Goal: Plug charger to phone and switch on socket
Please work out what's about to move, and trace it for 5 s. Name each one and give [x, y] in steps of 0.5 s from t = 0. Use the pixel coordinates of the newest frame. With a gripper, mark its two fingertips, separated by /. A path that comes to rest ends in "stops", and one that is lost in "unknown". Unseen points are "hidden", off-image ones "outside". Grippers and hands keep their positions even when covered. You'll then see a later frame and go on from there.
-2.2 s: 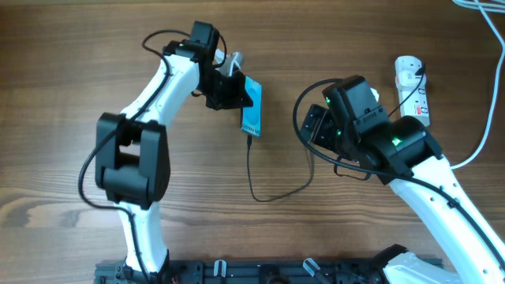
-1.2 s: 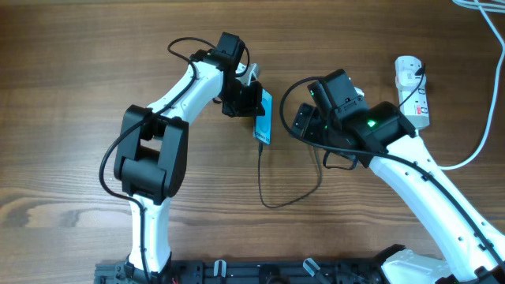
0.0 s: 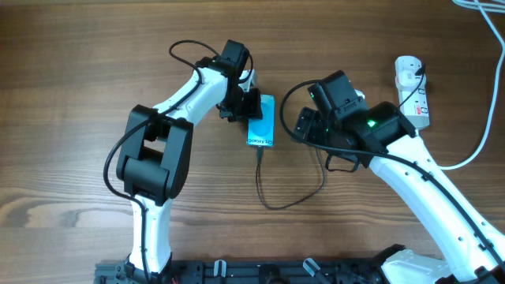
robot's left gripper: [250, 119]/[263, 118] [227, 117]/[260, 111] [187, 97]/[226, 85] stops
robot's right gripper: [301, 130]/[341, 145] [302, 133]/[342, 147] [296, 136]/[335, 151] [386, 108]/[416, 140] [457, 74]/[478, 112] [444, 87]/[462, 120] [429, 86]/[451, 115] [430, 93]/[454, 120] [427, 92]/[451, 119] stops

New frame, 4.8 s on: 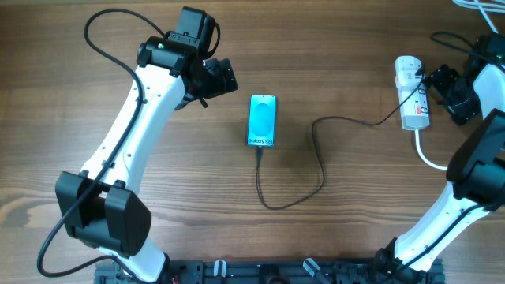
robot's right gripper: [429, 88]/[453, 115] [425, 90]/[448, 117] [423, 91]/[446, 118] [417, 101]/[440, 130] [423, 111]/[449, 144] [403, 160]/[422, 194] [402, 161]/[422, 195] [373, 163]/[416, 161] [366, 146]/[411, 138] [359, 145]/[402, 137] [358, 148]/[401, 142]

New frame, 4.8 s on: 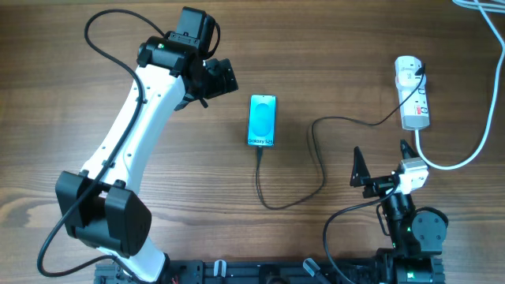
robot's left gripper: [190, 98]/[229, 85] [190, 98]/[229, 85] [190, 98]/[229, 85] [186, 112]/[225, 113] [153, 144]/[193, 152] [147, 156]/[187, 160] [137, 153]/[174, 150] [132, 151]/[173, 150] stops

